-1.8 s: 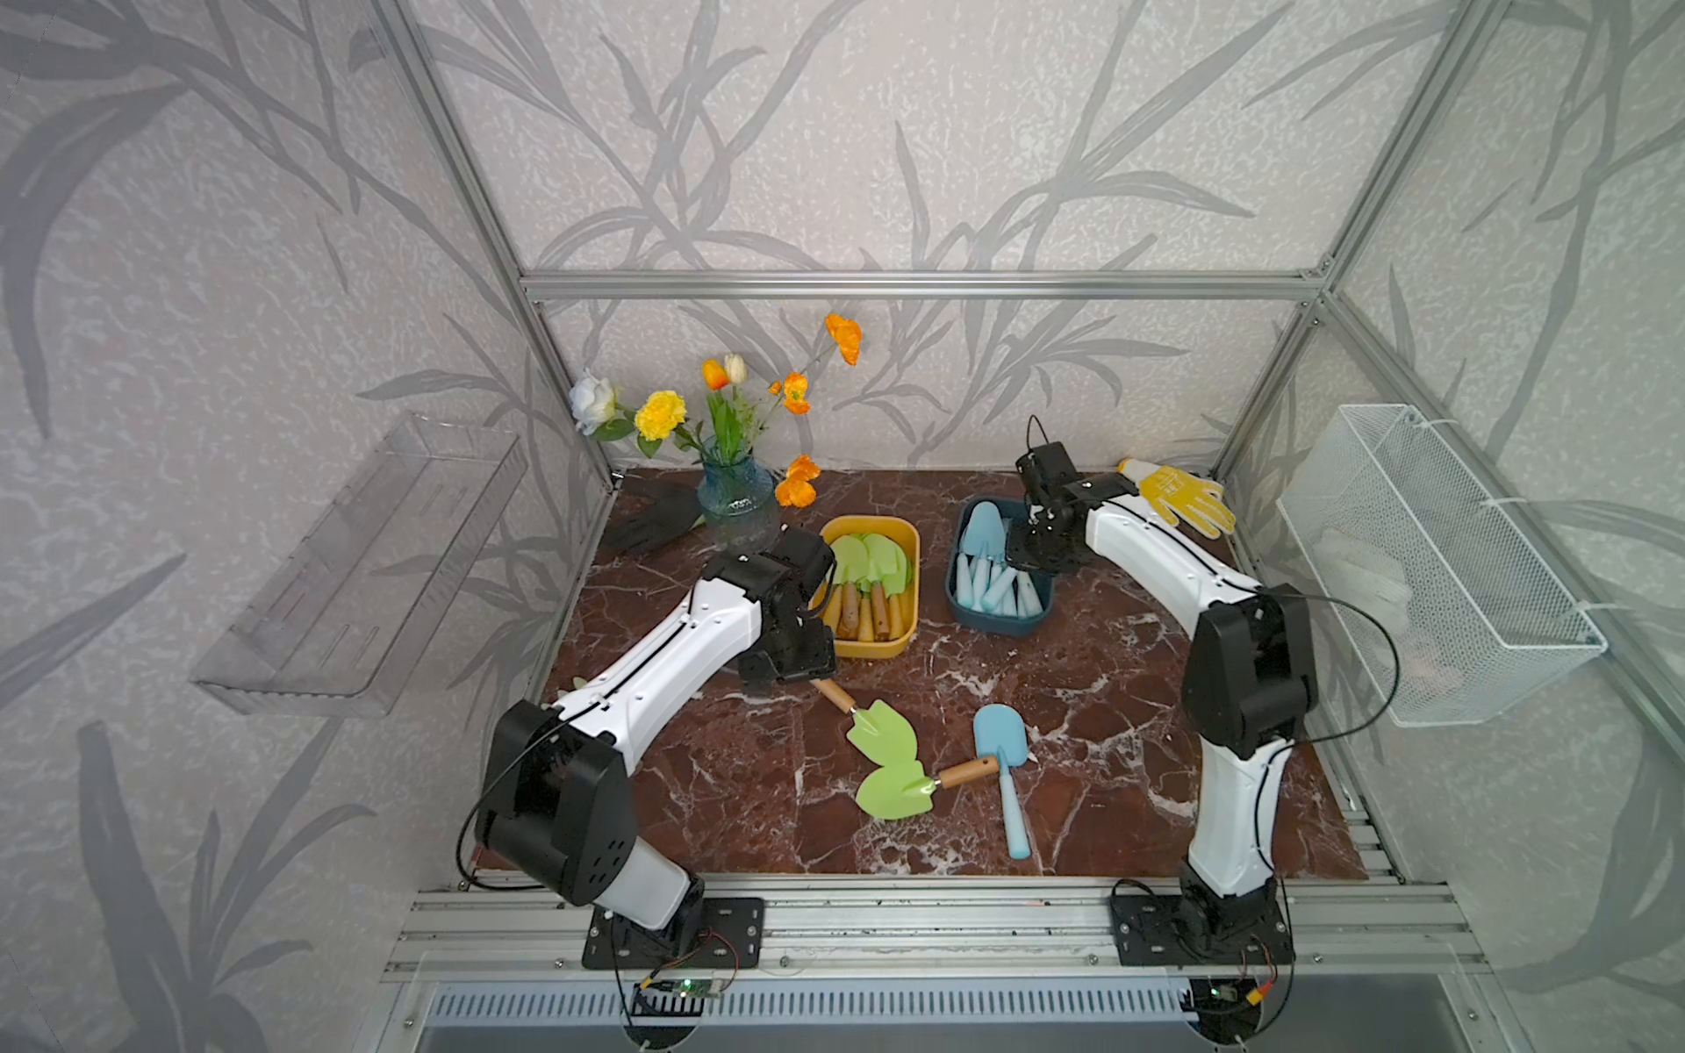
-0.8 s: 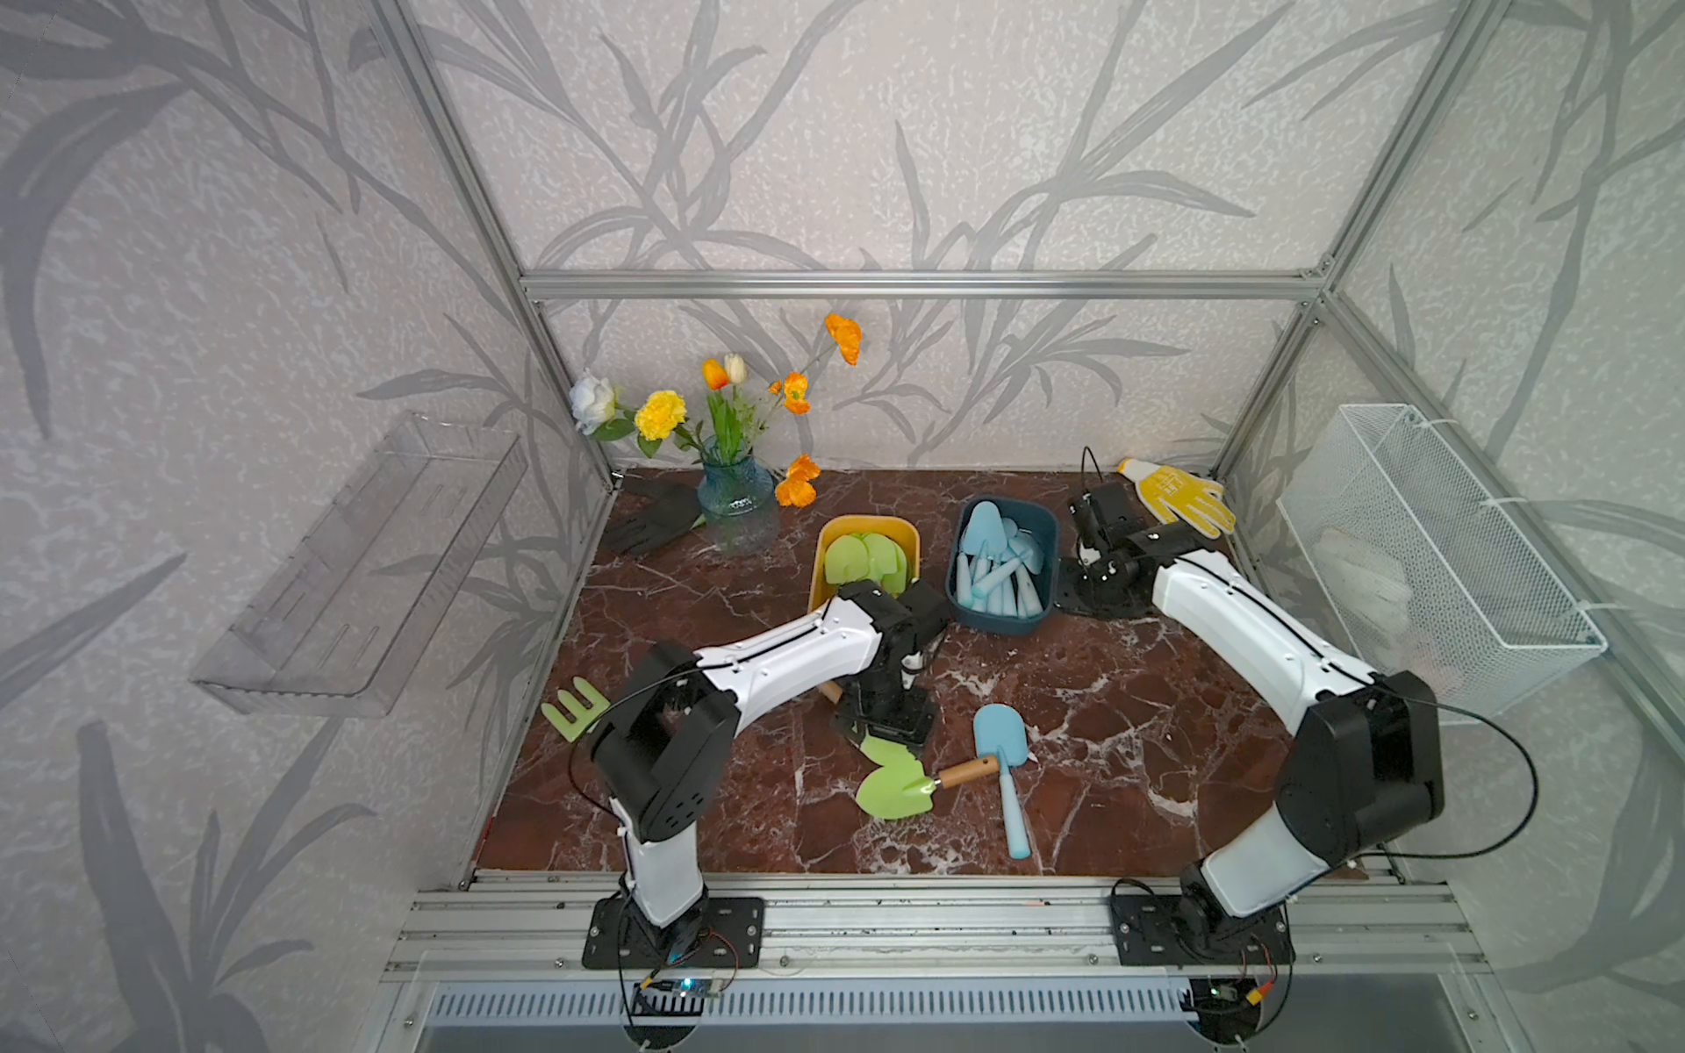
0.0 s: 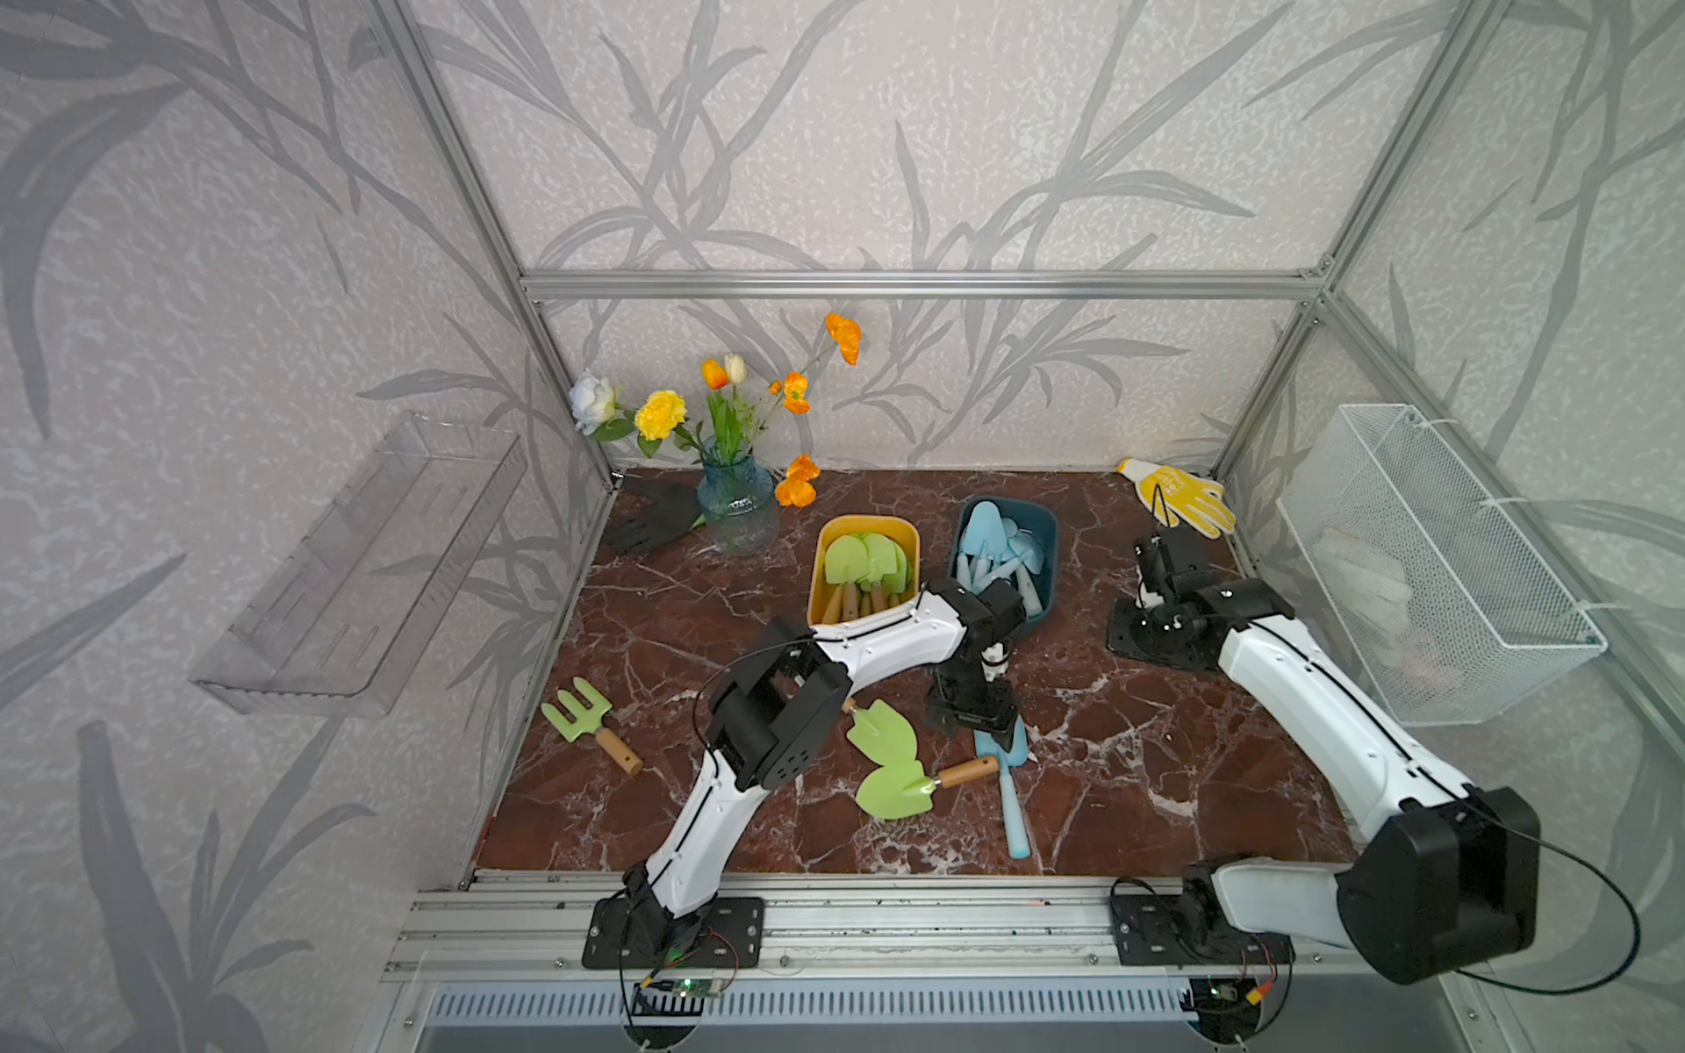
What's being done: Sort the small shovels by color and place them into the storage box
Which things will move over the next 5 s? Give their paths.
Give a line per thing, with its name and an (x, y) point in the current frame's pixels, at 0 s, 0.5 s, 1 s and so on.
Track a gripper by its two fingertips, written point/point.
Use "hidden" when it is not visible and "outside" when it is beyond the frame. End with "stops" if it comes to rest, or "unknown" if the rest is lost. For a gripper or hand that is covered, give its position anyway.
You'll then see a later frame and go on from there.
green shovel with wooden handle: (922, 784) (920, 801) (898, 821) (886, 829) (879, 831) (883, 756) (869, 602) (866, 584) stops
robot's left gripper: (960, 737)/(1009, 749) (952, 792)/(1004, 805) (920, 832)/(975, 842) (870, 830)/(928, 839) (866, 858)/(877, 860) (873, 808)/(886, 811) (869, 594)/(880, 594) (863, 596)/(876, 594) (849, 582)/(880, 575) (837, 618)/(869, 610) (831, 621)/(863, 612)
robot's right gripper: (1116, 639)/(1130, 642) (1110, 652)/(1124, 655) (1094, 674)/(1108, 678) (1077, 678)/(1091, 682) (1072, 679)/(1086, 682) (1067, 671)/(1082, 675) (1076, 635)/(1090, 639) (1083, 637)/(1100, 642) (1009, 693)/(1038, 691) (994, 792)/(1020, 785) (1005, 783)/(1016, 780)

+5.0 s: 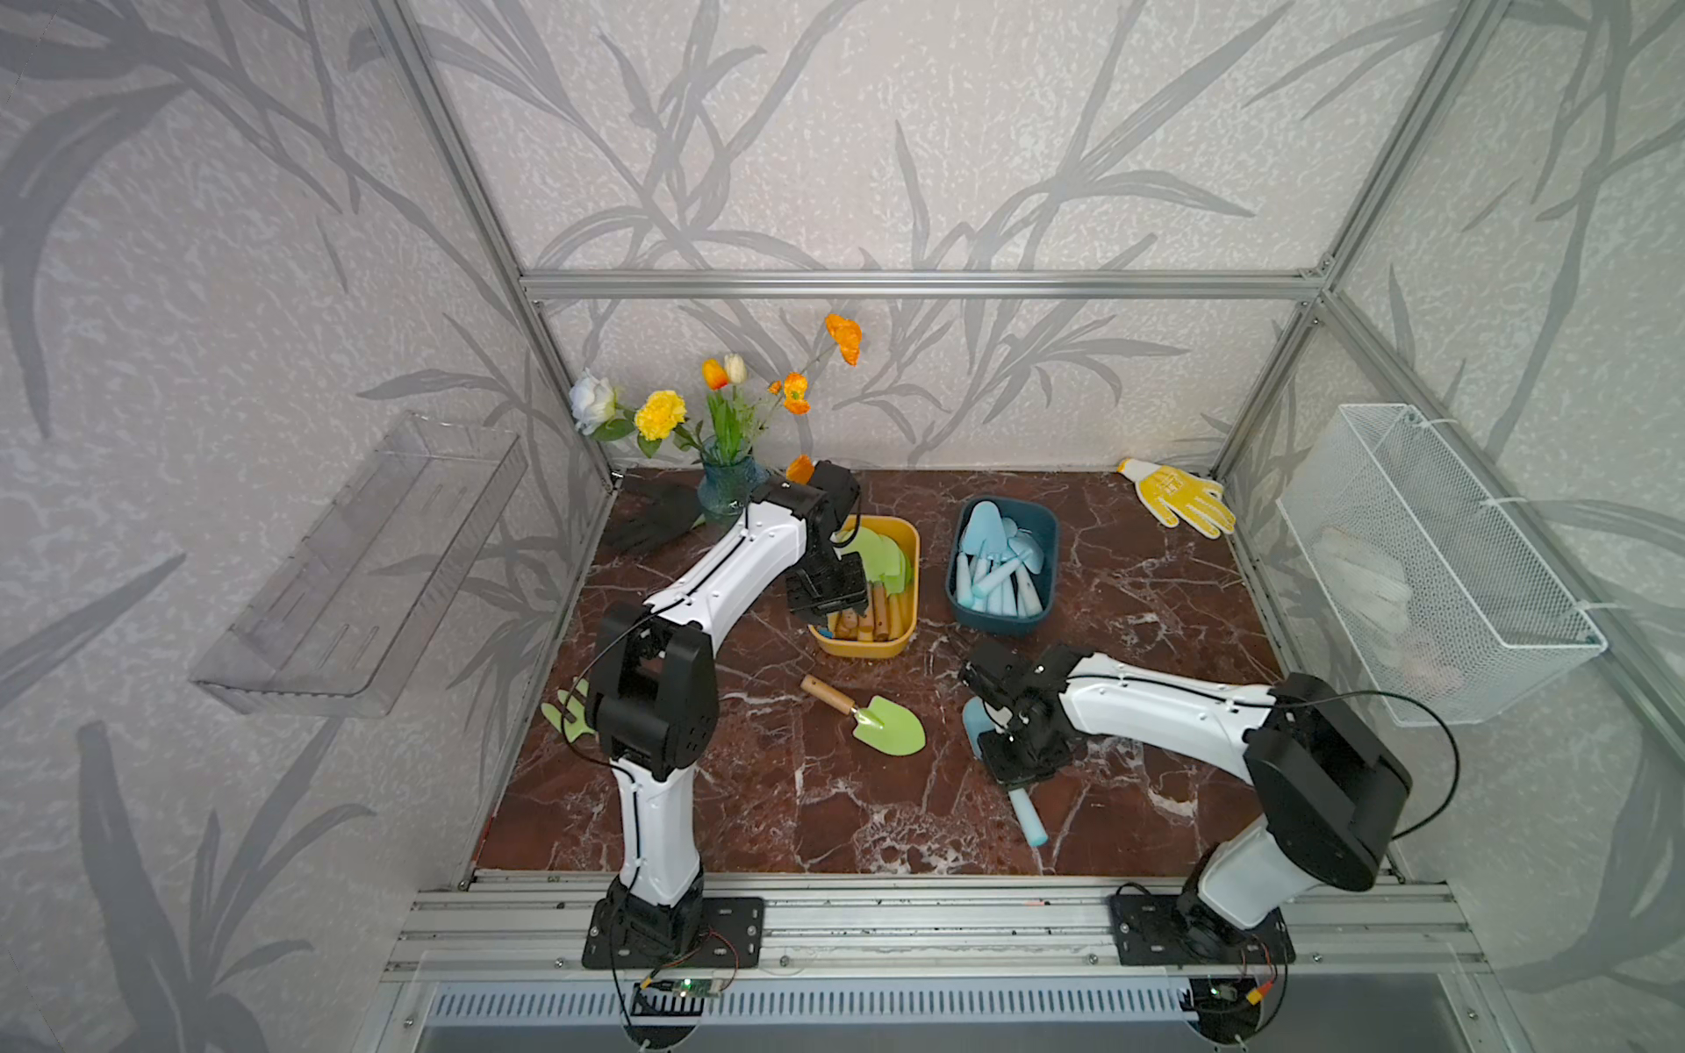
green shovel with wooden handle: (869, 716) (869, 716) (869, 716) (869, 716) (869, 716) (869, 716) (869, 716) (864, 724) (864, 727) (858, 729) (898, 670)
light blue shovel: (1003, 766) (1018, 564) (1020, 552) (1025, 566) stops
robot's left gripper: (831, 621)/(863, 612) (817, 646)/(852, 638) (798, 678)/(837, 670) (784, 703)/(827, 697) (775, 705)/(825, 698) (786, 691)/(835, 688) (831, 662)/(875, 660) (821, 707)/(866, 706) (815, 742)/(863, 746) (811, 770)/(836, 776) (858, 739)/(869, 743)
robot's right gripper: (1005, 783)/(1016, 780) (1007, 545)/(1017, 547) (1007, 569)/(1017, 572) (1025, 570)/(1034, 574) (1015, 587)/(1037, 593) (1059, 567)/(1085, 572) (1078, 607)/(1105, 612) (1083, 624)/(1111, 629) (1075, 625)/(1101, 631) stops

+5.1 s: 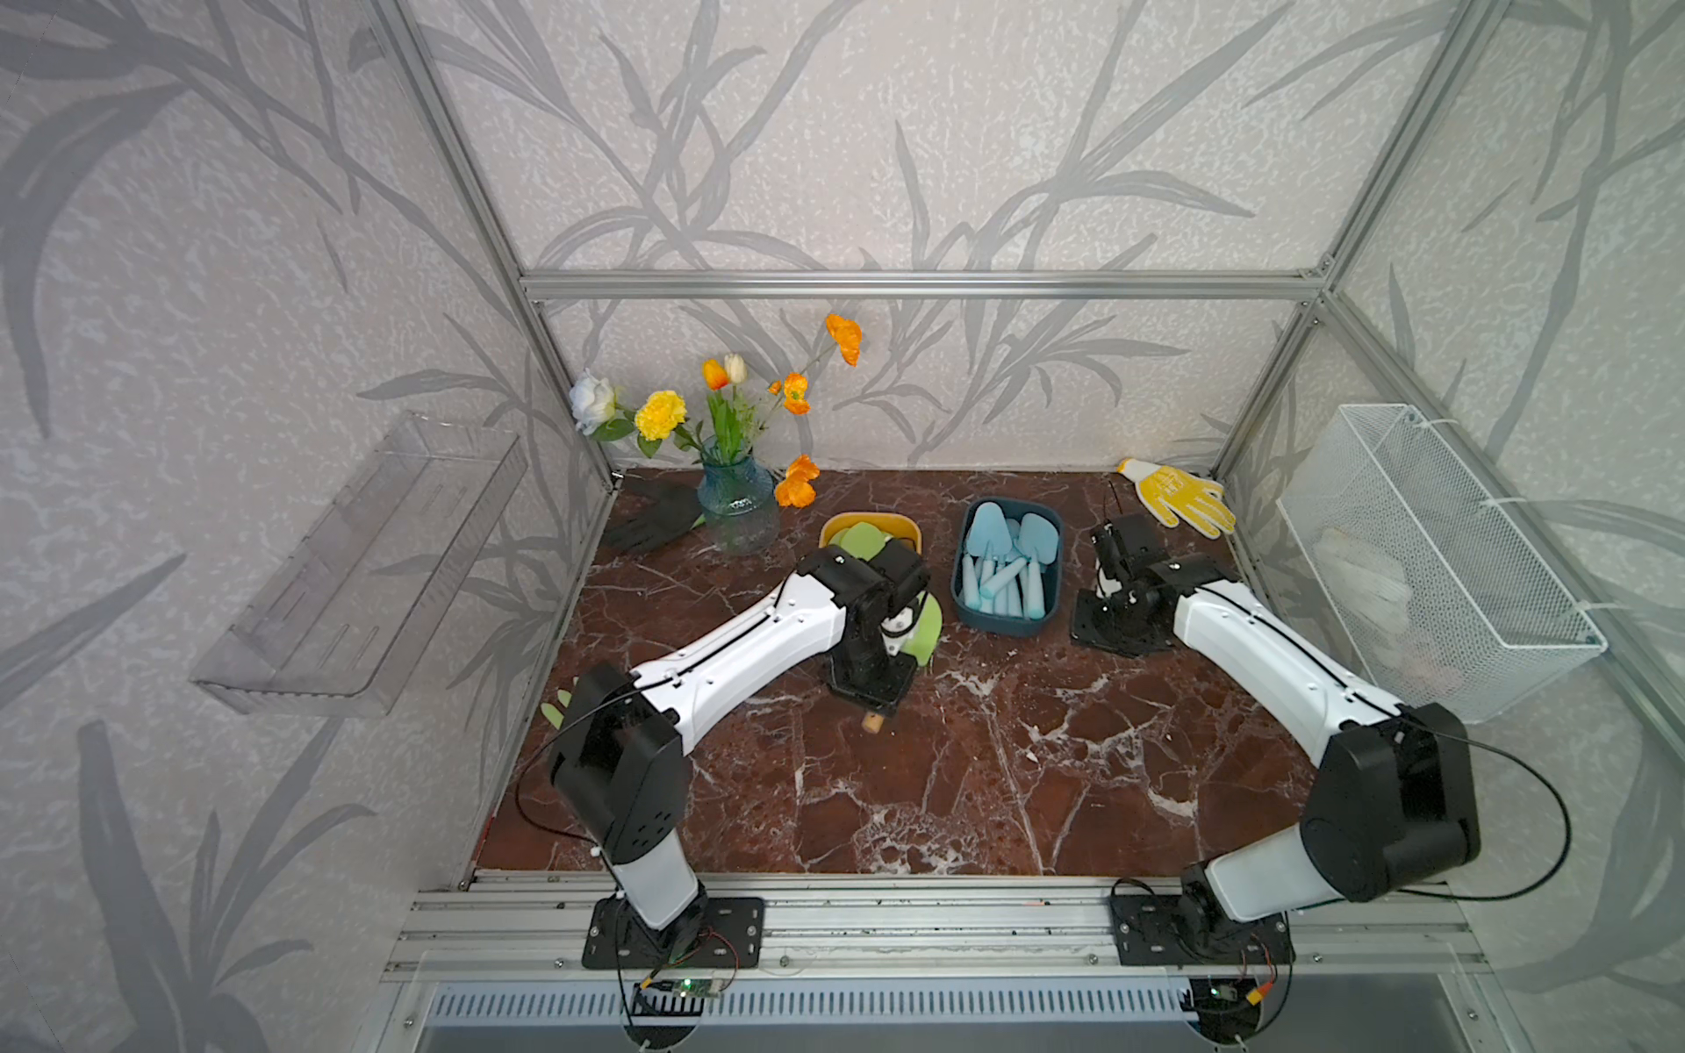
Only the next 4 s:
green shovel with wooden handle: (906, 658) (868, 564) (853, 579) stops
robot's left gripper: (877, 709)/(889, 713) (868, 599)/(878, 598) (847, 608)/(874, 603) (808, 604)/(869, 591) (674, 615)/(741, 599) (606, 658)/(668, 630) (617, 647)/(680, 619) (643, 629)/(707, 611) (644, 625)/(708, 608)
robot's right gripper: (1073, 633)/(1099, 640) (1083, 629)/(1109, 634) (1102, 629)/(1130, 635) (1119, 632)/(1148, 639) (1148, 644)/(1222, 658) (1136, 635)/(1204, 650) (1094, 611)/(1159, 611) (1079, 618)/(1140, 611) (1078, 618)/(1139, 611)

